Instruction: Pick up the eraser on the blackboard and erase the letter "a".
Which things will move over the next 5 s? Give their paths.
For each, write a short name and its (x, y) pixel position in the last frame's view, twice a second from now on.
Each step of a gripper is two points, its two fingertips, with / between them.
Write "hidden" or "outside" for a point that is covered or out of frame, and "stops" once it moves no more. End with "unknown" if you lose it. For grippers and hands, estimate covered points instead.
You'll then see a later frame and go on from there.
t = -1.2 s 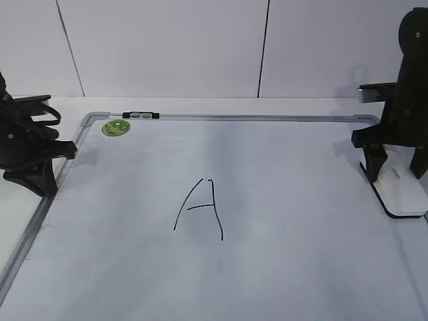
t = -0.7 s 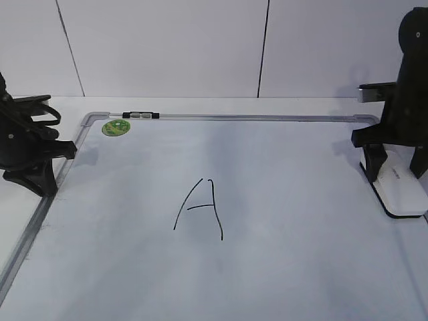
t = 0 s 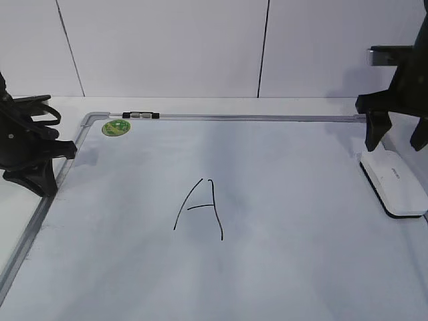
robot's left gripper: (49, 195)/(53, 194) (47, 195)/(51, 194) (36, 193)/(48, 191) (7, 149)/(29, 148) outside outside outside outside outside outside outside
robot's right gripper: (372, 152)/(413, 150) (375, 108)/(417, 110) (368, 103)/(409, 107) (365, 102)/(406, 107) (398, 62)/outside outside outside outside outside outside outside

